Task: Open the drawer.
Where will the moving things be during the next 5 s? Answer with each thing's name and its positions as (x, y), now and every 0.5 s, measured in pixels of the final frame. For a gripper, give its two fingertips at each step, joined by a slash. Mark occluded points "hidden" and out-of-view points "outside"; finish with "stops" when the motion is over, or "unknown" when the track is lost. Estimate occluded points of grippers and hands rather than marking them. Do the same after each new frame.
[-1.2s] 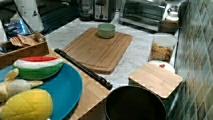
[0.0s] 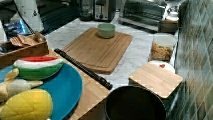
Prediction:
wooden drawer with black handle: (64, 82) (64, 82) (64, 82) (64, 82) (64, 82) (64, 82) (64, 82) (65, 81) (66, 80) (69, 78) (80, 71)
black robot gripper: outside outside (89, 24)/(112, 23) (81, 41)/(102, 40) (75, 55)/(95, 54) (82, 60)/(101, 57) (85, 65)/(104, 61) (83, 68)/(103, 64) (81, 69)/(102, 67) (82, 68)/(104, 68) (92, 61)/(113, 62)

